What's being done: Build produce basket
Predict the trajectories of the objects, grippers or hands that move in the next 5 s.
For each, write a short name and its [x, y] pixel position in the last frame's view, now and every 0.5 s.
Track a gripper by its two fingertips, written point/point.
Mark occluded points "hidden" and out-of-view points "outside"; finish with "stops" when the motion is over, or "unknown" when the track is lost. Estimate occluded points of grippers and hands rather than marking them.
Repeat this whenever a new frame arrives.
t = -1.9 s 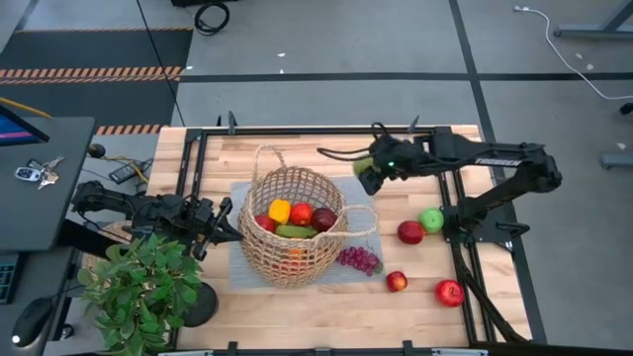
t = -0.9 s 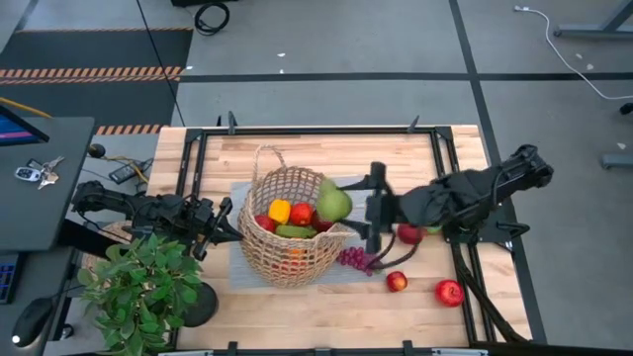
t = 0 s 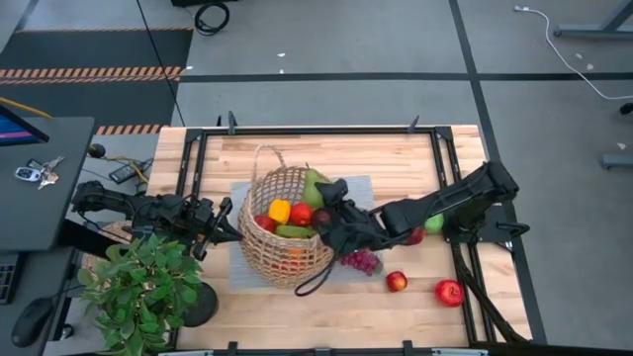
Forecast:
green pear: [315, 191] [313, 198] [295, 196] [292, 197] [290, 199] [288, 199] [291, 196] [295, 193] stops
right gripper: [315, 184]/[314, 209] [312, 188]/[318, 213] [294, 184]/[300, 206] [290, 184]/[298, 208] [287, 185]/[297, 211] [289, 188]/[300, 217] [316, 205]/[321, 236] [343, 223]/[343, 256] [366, 238]/[362, 268] [378, 248]/[371, 273] [394, 256]/[385, 280]

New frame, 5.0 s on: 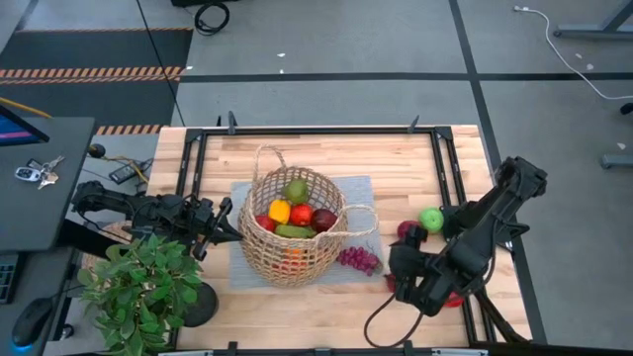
small red-yellow apple: [396, 282] [396, 282] [397, 282] [400, 282] [405, 283] [405, 284] [394, 285] [369, 286] [348, 254] [321, 215] [318, 212]
right gripper: [394, 256]/[385, 280] [399, 264]/[387, 290] [402, 267]/[389, 292] [406, 271]/[393, 293] [410, 273]/[399, 292] [410, 275]/[400, 293] [399, 276]/[389, 295] [371, 273]/[364, 298] [349, 241]/[344, 266] [319, 206]/[320, 227] [316, 201]/[318, 225]

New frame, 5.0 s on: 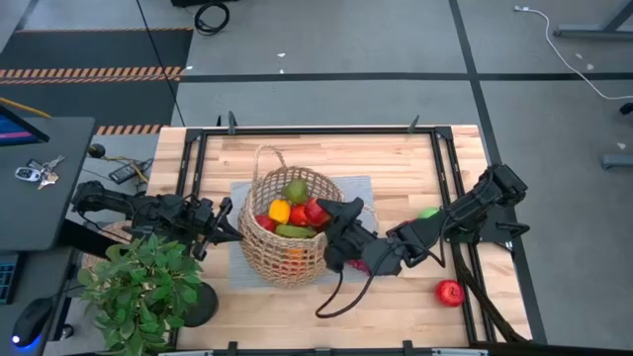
small red-yellow apple: [318, 212] [311, 183] [296, 188] [297, 198] [302, 215] [302, 227] stops
right gripper: [316, 201]/[318, 225] [317, 172]/[307, 197] [302, 176]/[291, 199] [299, 187]/[294, 208] [301, 203]/[302, 224] [314, 200]/[316, 222] [367, 193]/[355, 210] [397, 200]/[386, 222] [410, 214]/[398, 238] [413, 220]/[400, 244] [412, 223]/[400, 246]

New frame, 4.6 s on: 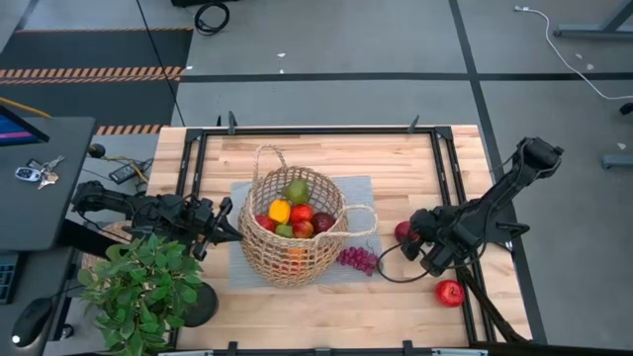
dark red pomegranate: [408, 232] [407, 236] [406, 239] [398, 245] [381, 254] [371, 253] [368, 229] [368, 225] [360, 219] [321, 203] [295, 202]
right gripper: [413, 221]/[401, 244] [412, 224]/[399, 247] [410, 227]/[398, 250] [399, 232]/[390, 256] [376, 239]/[372, 267] [366, 234]/[367, 266] [366, 209]/[365, 243] [368, 206]/[365, 243] [359, 200]/[355, 237] [320, 186]/[315, 222] [290, 189]/[291, 220]

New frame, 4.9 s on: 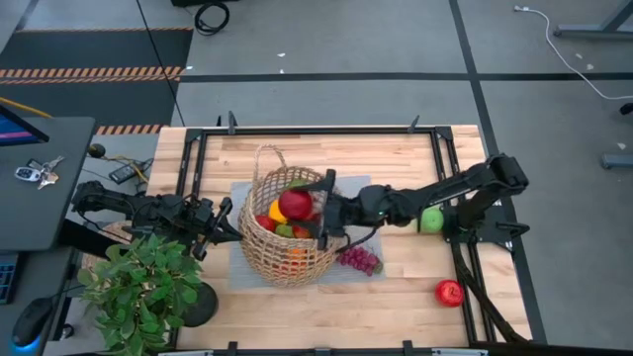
dark red pomegranate: [296, 204] [293, 196] [297, 192] [297, 181] [298, 183] [300, 189] [300, 195] [294, 199] [291, 204] [288, 210] [285, 216]
right gripper: [291, 189]/[291, 222] [286, 191]/[292, 213] [288, 196]/[298, 206] [294, 178]/[293, 198] [298, 174]/[291, 199] [302, 175]/[290, 202] [304, 177]/[288, 205] [294, 181]/[282, 208] [291, 187]/[281, 215] [289, 193]/[279, 223] [287, 199]/[278, 230]

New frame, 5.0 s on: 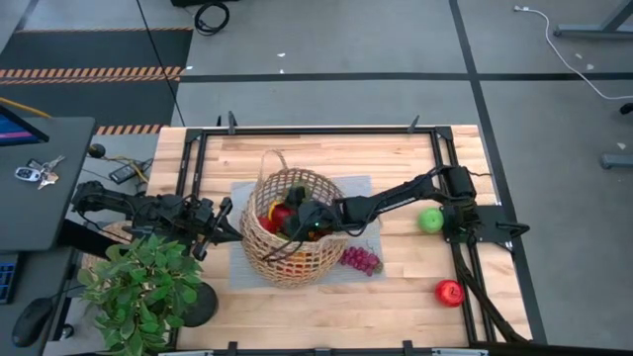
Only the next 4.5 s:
right gripper: [287, 199]/[278, 230] [301, 183]/[288, 216] [317, 178]/[301, 211] [339, 218]/[326, 249] [358, 267]/[355, 302] [394, 249]/[388, 283] [420, 224]/[410, 254] [424, 210]/[418, 237] [420, 206]/[418, 235] [429, 205]/[426, 232]

